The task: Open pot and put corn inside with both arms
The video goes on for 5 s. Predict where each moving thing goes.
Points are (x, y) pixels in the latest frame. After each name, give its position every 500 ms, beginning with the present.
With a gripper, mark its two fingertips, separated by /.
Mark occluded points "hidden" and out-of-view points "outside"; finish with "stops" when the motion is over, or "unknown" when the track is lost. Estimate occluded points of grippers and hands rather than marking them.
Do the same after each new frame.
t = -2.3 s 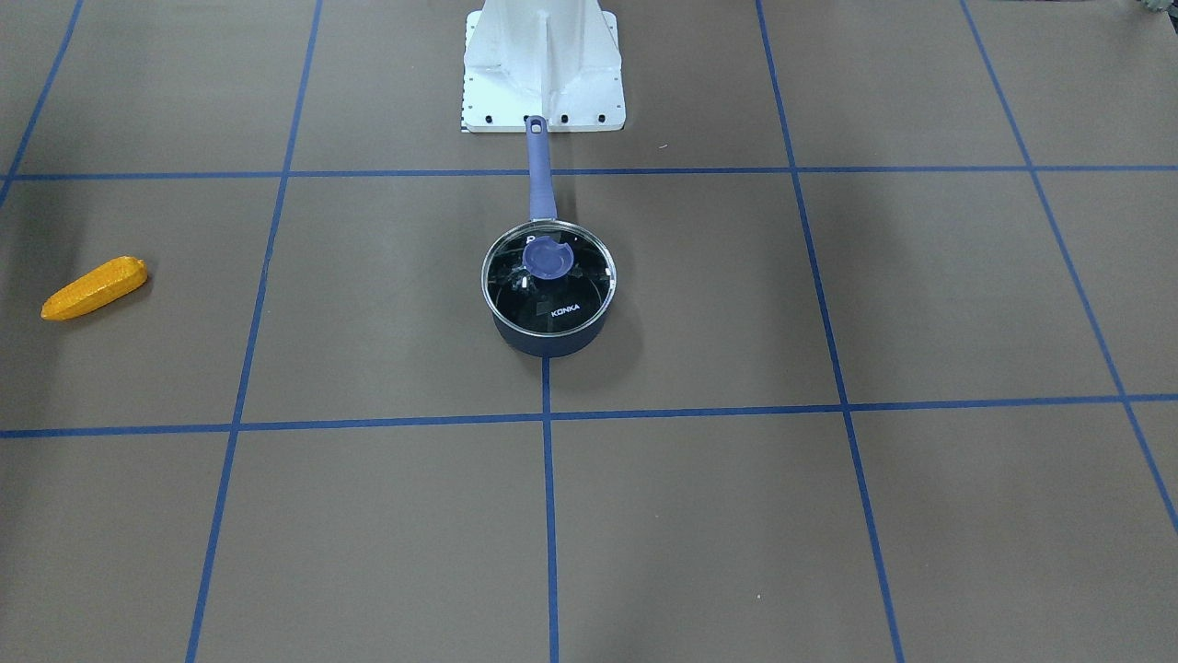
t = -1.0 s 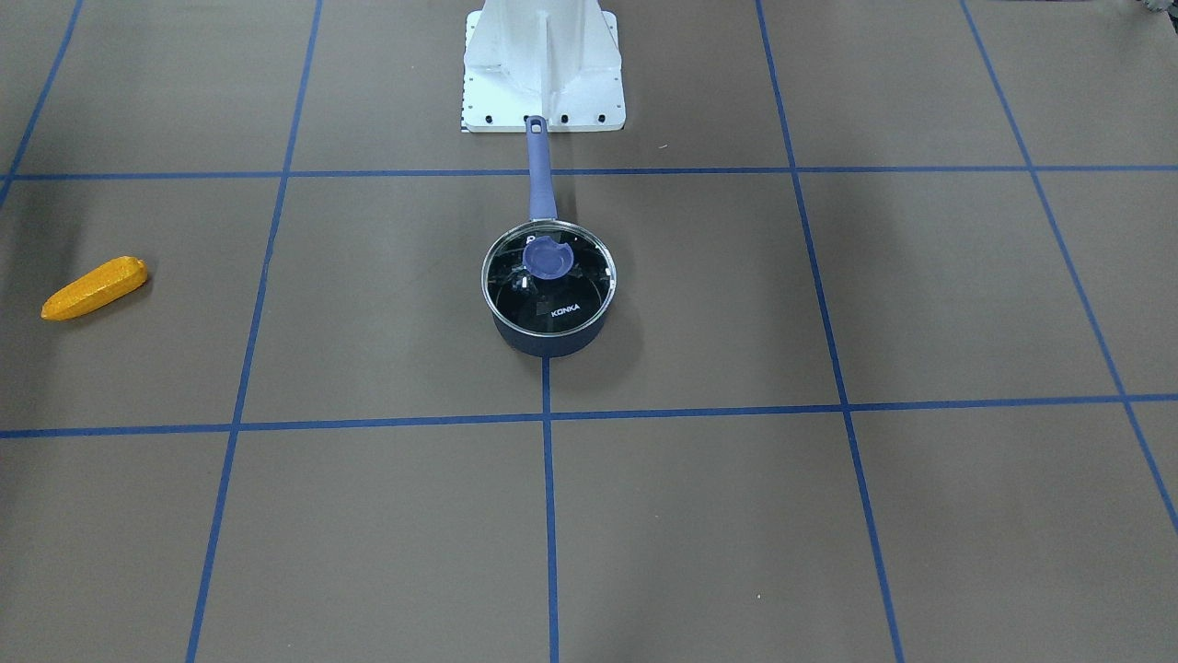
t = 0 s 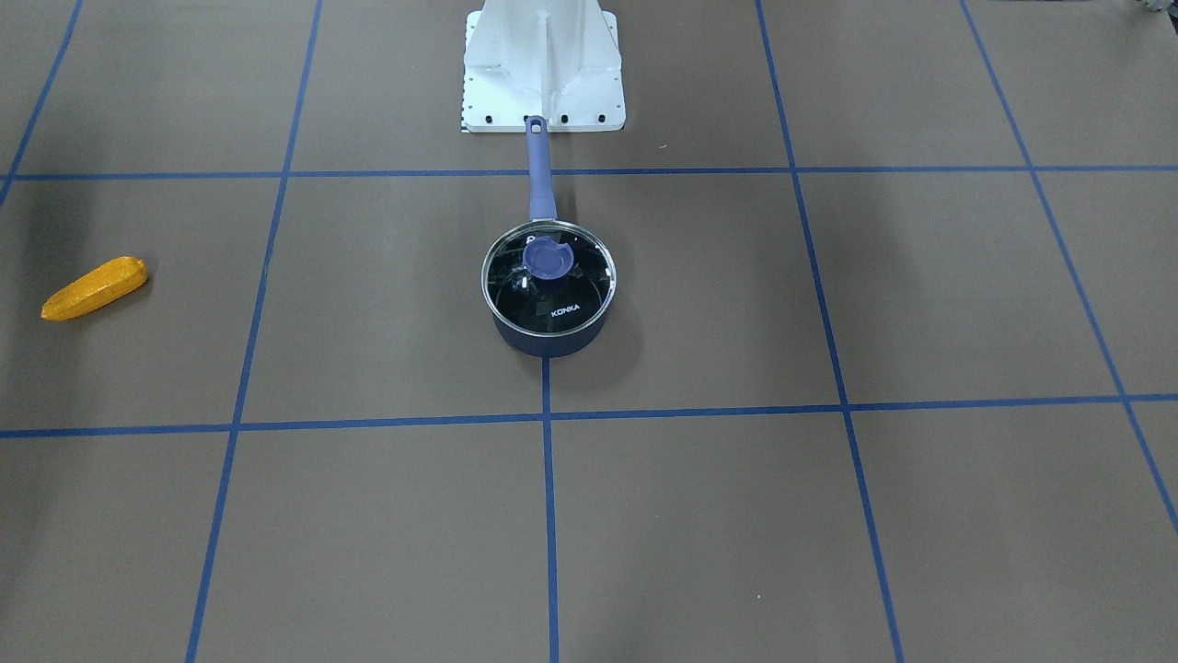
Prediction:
robot's left gripper: outside outside/(1129, 271) (1017, 271)/(943, 260) (836, 248)/(762, 244) (723, 230)/(649, 229) (656, 236)/(581, 237) (604, 250)/(530, 253) (589, 263)/(516, 267) (589, 275)/(518, 280) (590, 272)/(521, 277) (584, 262)/(517, 266)
robot's right gripper: outside outside outside (43, 296)/outside (66, 275)/(3, 265) (72, 281)/(10, 268) (78, 299)/(16, 284) (88, 303)/(28, 286) stops

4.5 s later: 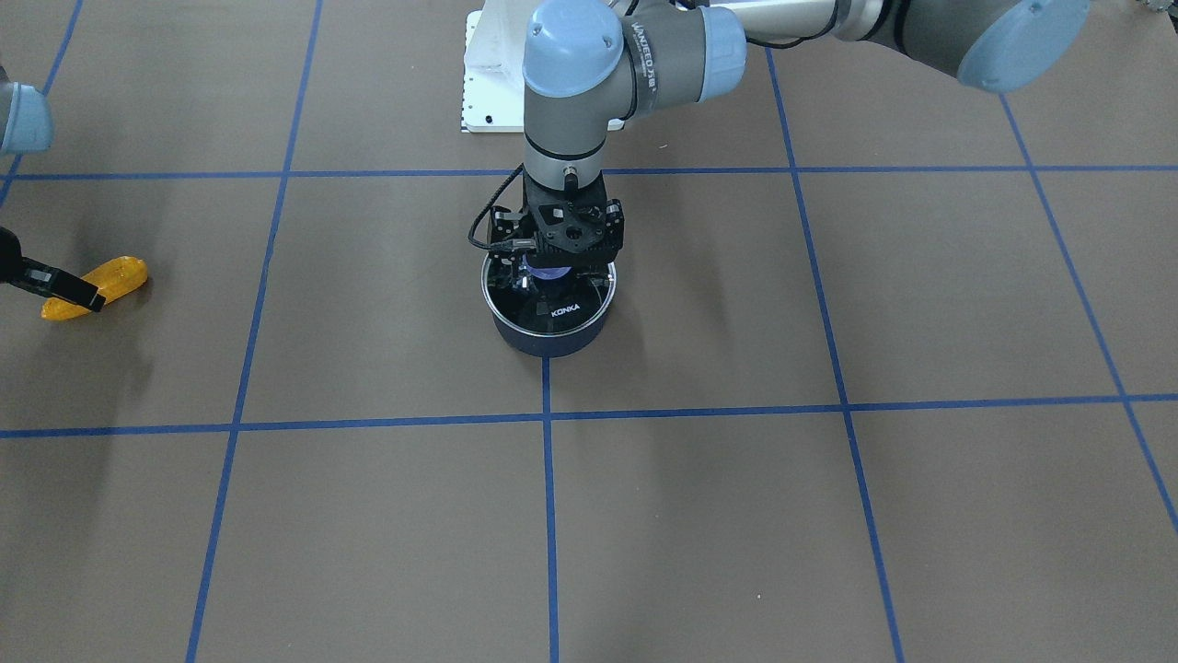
glass lid with blue knob: (548, 278) (548, 278) (549, 278) (553, 274) (571, 270) (666, 268) (749, 268) (820, 270) (877, 286) (932, 305) (937, 323)
yellow corn cob: (96, 287) (96, 287) (96, 287) (96, 287) (96, 287) (96, 287) (98, 288) (102, 291) (107, 294) (112, 298) (125, 304)
robot's left gripper: (590, 272)/(521, 276) (585, 261)/(517, 266) (577, 262)/(522, 265) (572, 262)/(524, 264) (589, 246)/(539, 247) (696, 241)/(643, 237) (796, 248)/(741, 241) (857, 251)/(802, 242) (924, 263)/(868, 252) (973, 301)/(920, 288) (974, 328)/(924, 314)
robot's right gripper: (96, 303)/(36, 286) (96, 303)/(36, 286) (95, 302)/(35, 285) (95, 302)/(36, 285) (96, 308)/(37, 289) (89, 311)/(30, 291) (107, 311)/(54, 291) (111, 312)/(62, 293) (105, 315)/(72, 302) (110, 315)/(83, 305) (109, 320)/(90, 312)

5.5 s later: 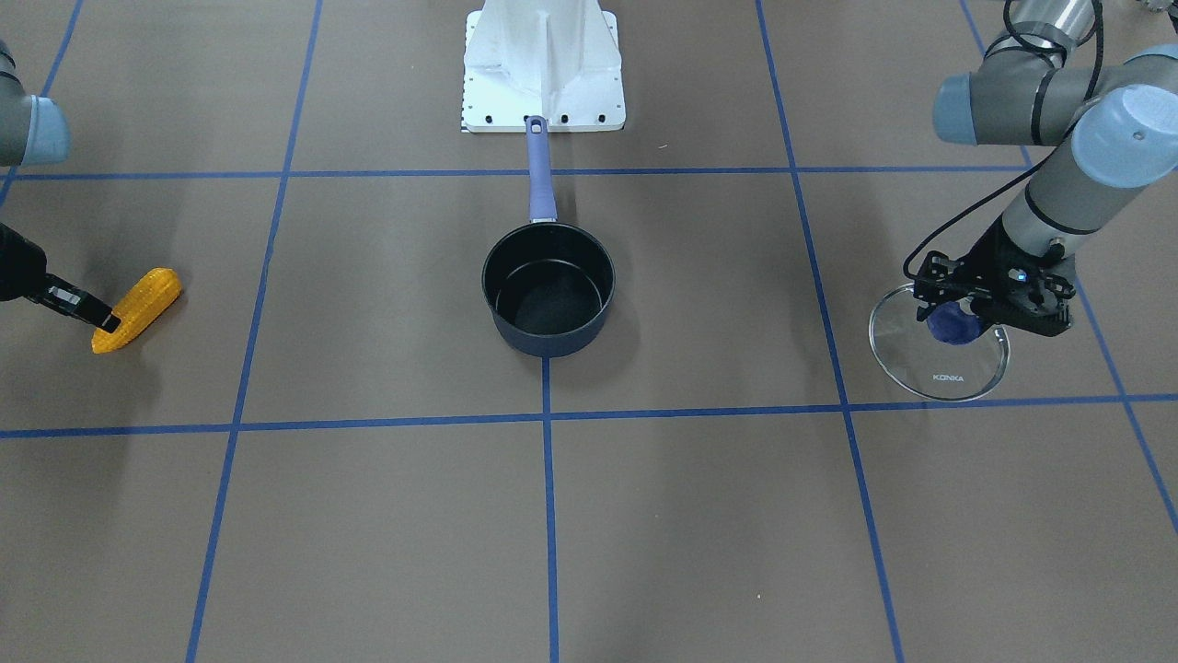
yellow corn cob: (138, 309) (142, 310) (146, 311) (148, 307) (149, 299) (199, 297) (256, 292) (309, 272) (363, 252) (422, 244) (482, 242)
robot's left gripper: (972, 331)/(923, 317) (972, 331)/(924, 317) (973, 332)/(924, 317) (975, 333)/(926, 319) (980, 343)/(933, 328) (982, 340)/(937, 326) (986, 344)/(941, 330) (986, 351)/(940, 336) (999, 348)/(937, 326) (1027, 329)/(962, 306) (1034, 294)/(966, 272)
robot's right gripper: (111, 324)/(82, 313) (126, 329)/(86, 313) (153, 331)/(116, 316) (156, 325)/(135, 317) (162, 313)/(141, 305) (205, 320)/(184, 309) (260, 316)/(239, 305) (296, 301)/(275, 290) (362, 276)/(341, 264) (441, 251)/(419, 240) (509, 249)/(487, 239)

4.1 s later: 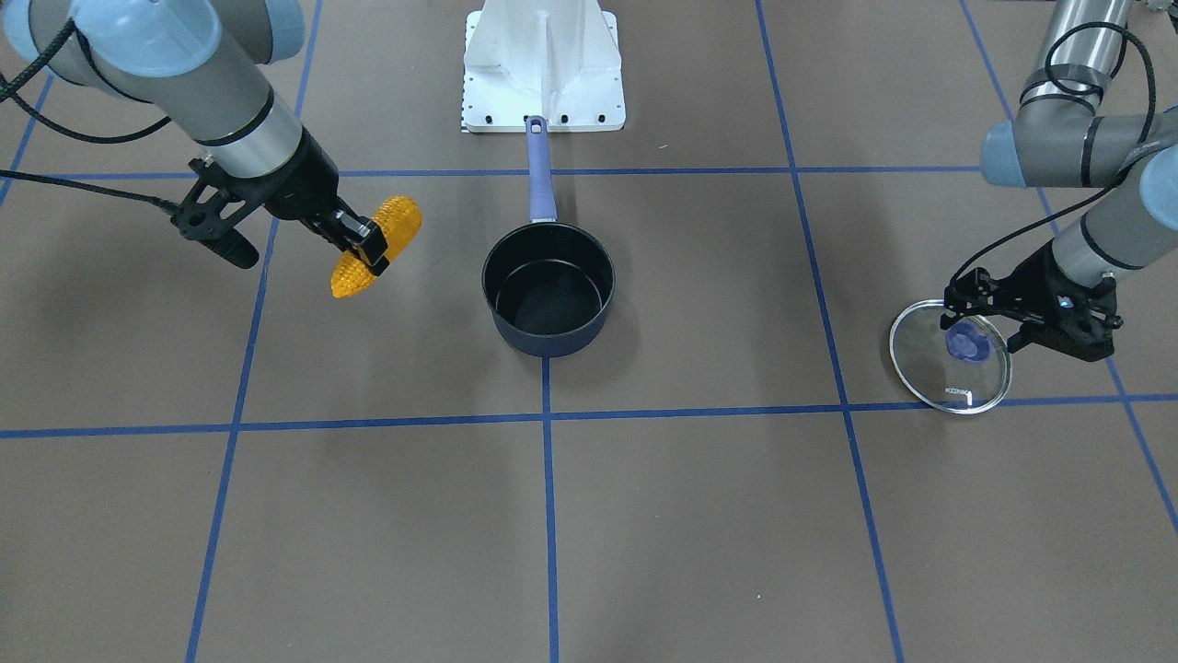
yellow corn cob: (375, 247) (436, 244) (496, 241) (530, 250) (537, 268) (541, 282) stops
robot's left gripper: (1005, 347)/(943, 325) (1031, 318)/(965, 296) (1035, 291)/(966, 269) (1041, 286)/(972, 262) (1044, 286)/(975, 261) (1067, 286)/(996, 261) (1160, 278)/(1081, 250) outside outside outside outside
robot's right gripper: (380, 270)/(359, 258) (457, 248)/(435, 238) (519, 252)/(496, 242) (541, 272)/(519, 262) (543, 285)/(510, 268) (509, 317)/(446, 293) (329, 371)/(254, 354) (126, 363)/(44, 355) outside outside outside

